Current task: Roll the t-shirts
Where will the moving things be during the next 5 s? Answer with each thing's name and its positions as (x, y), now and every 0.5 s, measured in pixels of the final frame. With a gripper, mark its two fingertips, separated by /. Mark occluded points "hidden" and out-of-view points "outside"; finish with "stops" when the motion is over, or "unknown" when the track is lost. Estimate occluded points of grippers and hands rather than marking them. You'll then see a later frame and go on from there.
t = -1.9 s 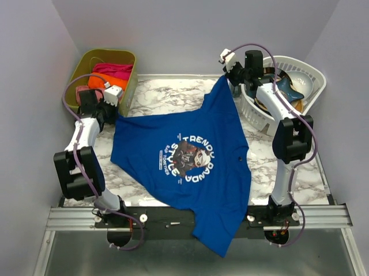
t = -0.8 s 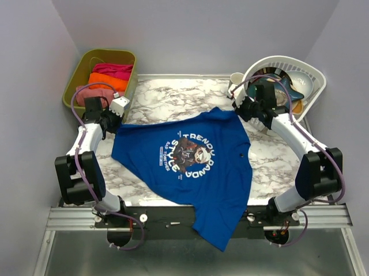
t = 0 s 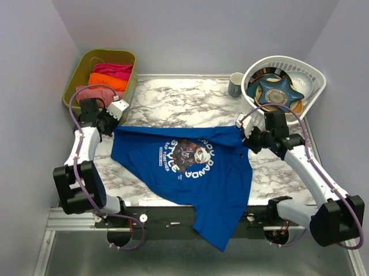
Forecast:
robot's left gripper: (114, 126)/(114, 126) (114, 135)/(114, 135) (111, 145)/(111, 145) (110, 155)/(110, 155) (106, 141)/(110, 146) (116, 142)/(119, 143) stops
robot's right gripper: (243, 144)/(243, 144) (239, 150)/(239, 150) (240, 161)/(240, 161) (240, 171)/(240, 171) (234, 156)/(235, 150) (219, 149)/(220, 142) (216, 162)/(213, 151) (215, 166)/(213, 160) (211, 166)/(211, 166) (203, 181)/(202, 177) (205, 176)/(203, 171)

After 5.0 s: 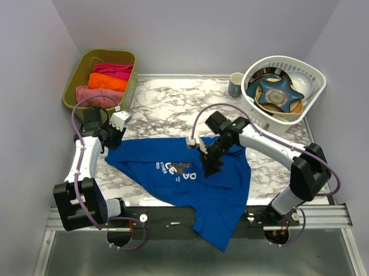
blue printed t-shirt: (193, 175) (193, 175) (190, 173) (189, 171) (189, 171) (189, 171) (189, 171) (189, 171) (189, 171) (186, 171) (184, 171)
robot's left gripper: (117, 141)/(121, 143) (118, 139)/(118, 139) (116, 140)/(116, 140) (113, 133)/(113, 133) (112, 127)/(115, 129) (122, 149)/(127, 150) (120, 158)/(126, 157) (123, 158)/(128, 158) (127, 158)/(127, 158) (118, 154)/(118, 154) (106, 170)/(106, 170)
robot's right gripper: (205, 176)/(204, 171) (225, 138)/(225, 137) (233, 134)/(233, 134) (230, 119)/(230, 119) (232, 113)/(232, 112) (232, 126)/(232, 124) (231, 126)/(231, 124) (231, 127)/(231, 125) (229, 128)/(230, 126) (228, 130)/(228, 128) (226, 131)/(226, 130)

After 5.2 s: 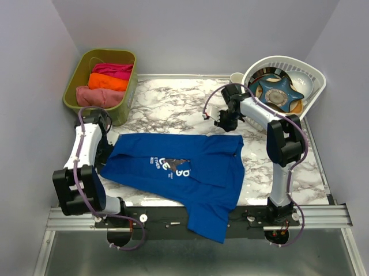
blue printed t-shirt: (183, 171) (180, 172) (180, 172) (180, 172) (183, 164) (184, 157) stops
robot's left gripper: (94, 171)/(98, 172) (95, 148)/(99, 151) (118, 130)/(118, 130) (119, 139)/(119, 139) (121, 131)/(121, 131) (120, 124)/(120, 125) (126, 119)/(135, 126) (126, 135)/(135, 142) (138, 131)/(146, 138) stops
robot's right gripper: (226, 132)/(226, 130) (226, 133)/(226, 131) (236, 137)/(236, 132) (240, 140)/(239, 136) (243, 129)/(243, 129) (240, 118)/(239, 111) (237, 144)/(236, 130) (231, 171)/(227, 159) (230, 165)/(227, 157) (229, 160)/(227, 156) (229, 161)/(229, 160)

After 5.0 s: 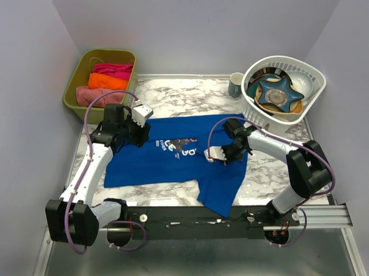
robot's left gripper: (140, 131)/(149, 138) (140, 131)/(149, 138) (141, 133)/(149, 139) (161, 139)/(169, 143) (180, 146)/(188, 146) (194, 152)/(202, 151) (200, 152)/(203, 152) (198, 156)/(198, 156) (194, 157)/(194, 157) (180, 148)/(188, 149) (156, 144)/(165, 149)
robot's right gripper: (229, 161)/(229, 160) (228, 157)/(228, 157) (227, 162)/(227, 162) (228, 128)/(230, 123) (229, 124)/(230, 123) (230, 124)/(231, 122) (230, 123)/(231, 122) (230, 121)/(230, 121) (229, 125)/(229, 125) (231, 122)/(231, 119) (232, 184)/(228, 174)

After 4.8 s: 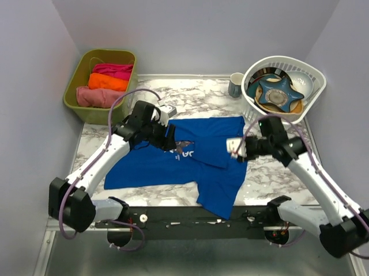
blue printed t-shirt: (184, 158) (184, 158) (184, 158) (184, 158) (183, 157) (182, 156) (182, 155) (181, 155) (180, 156) (179, 154) (177, 150)
robot's left gripper: (166, 141)/(175, 147) (145, 143)/(155, 148) (131, 141)/(142, 145) (126, 144)/(138, 148) (104, 150)/(116, 153) (103, 179)/(112, 181) (107, 186)/(116, 187) (110, 185)/(110, 185) (107, 185)/(107, 185) (105, 179)/(105, 179) (105, 169)/(105, 169)
robot's right gripper: (236, 156)/(235, 145) (232, 214)/(225, 208) (230, 219)/(224, 216) (223, 217)/(223, 217) (228, 205)/(228, 205) (226, 199)/(226, 199) (224, 199)/(224, 199) (227, 200)/(227, 200) (233, 201)/(233, 201) (230, 189)/(230, 189) (231, 165)/(231, 165)

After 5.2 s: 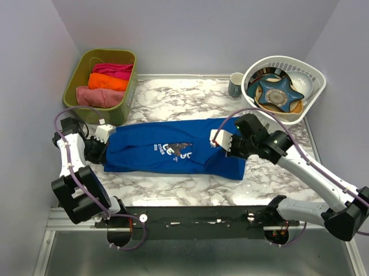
robot's left gripper: (106, 162)/(106, 162) (110, 142)/(110, 142) (110, 142)/(110, 142) (110, 142)/(110, 142) (106, 140)/(111, 142) (114, 152)/(118, 153) (115, 159)/(119, 160) (115, 162)/(118, 163) (114, 179)/(117, 181) (98, 147)/(104, 149) (107, 138)/(115, 137)
robot's right gripper: (231, 150)/(231, 150) (225, 127)/(225, 127) (226, 109)/(226, 109) (220, 112)/(220, 112) (235, 123)/(238, 114) (245, 150)/(247, 142) (244, 158)/(245, 149) (244, 158)/(244, 156) (251, 162)/(251, 162) (243, 129)/(244, 123) (228, 141)/(228, 135)

